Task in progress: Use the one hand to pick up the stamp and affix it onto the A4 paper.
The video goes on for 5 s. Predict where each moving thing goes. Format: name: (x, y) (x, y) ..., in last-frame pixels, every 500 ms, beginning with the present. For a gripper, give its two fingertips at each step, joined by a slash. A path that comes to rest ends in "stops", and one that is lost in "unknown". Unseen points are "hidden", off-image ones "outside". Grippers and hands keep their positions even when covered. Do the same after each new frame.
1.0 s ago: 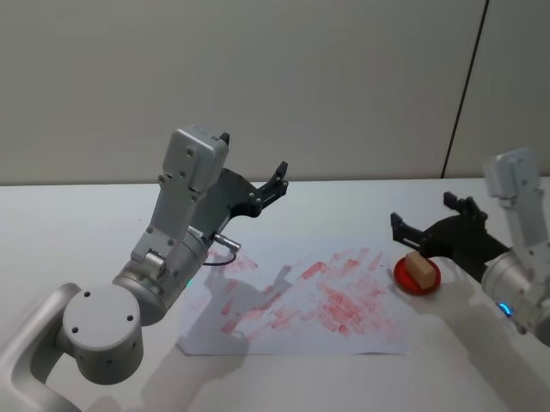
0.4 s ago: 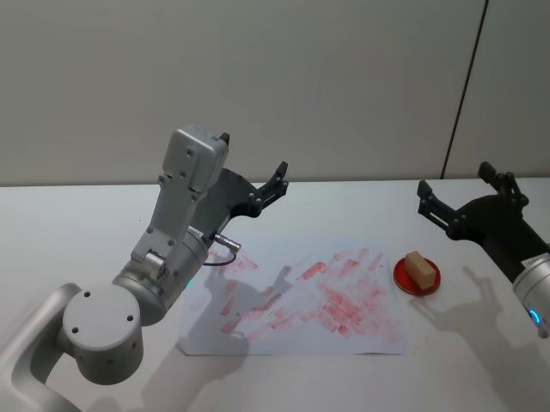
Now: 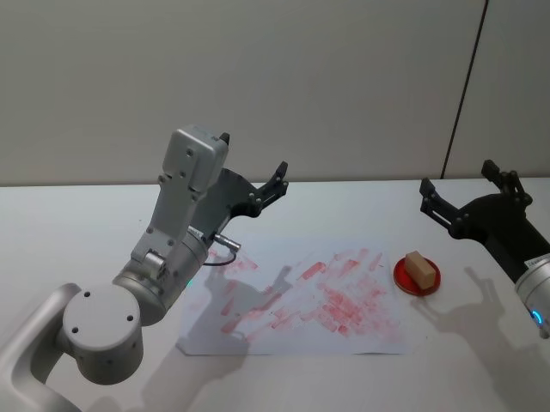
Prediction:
wooden stamp: (420, 270) (420, 270) (420, 270) (420, 270) (420, 270) (420, 270) (420, 270) (419, 268) (416, 265) (387, 227) (340, 213)
robot's right gripper: (427, 184)/(485, 167) (427, 184)/(485, 166) (428, 193)/(486, 175) (442, 242)/(499, 224) (439, 266)/(494, 248) (409, 267)/(459, 249) (393, 268)/(438, 249) (397, 263)/(420, 254) (402, 255)/(413, 251) (372, 203)/(384, 199) (321, 203)/(332, 198)

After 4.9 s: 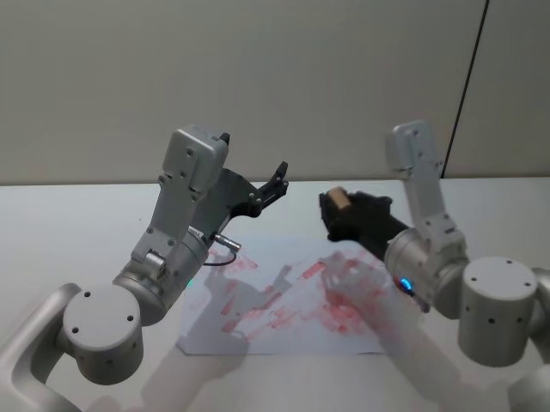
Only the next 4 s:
wooden stamp: (342, 208) (329, 246) (329, 274) (329, 280) (330, 268) (354, 236) (411, 217) (438, 236) (434, 257)
robot's right gripper: (325, 198)/(337, 193) (314, 237)/(324, 232) (314, 266)/(325, 261) (315, 281)/(326, 276) (315, 275)/(325, 269) (332, 202)/(343, 198) (395, 200)/(407, 197) (423, 227)/(435, 223) (419, 247)/(431, 243)

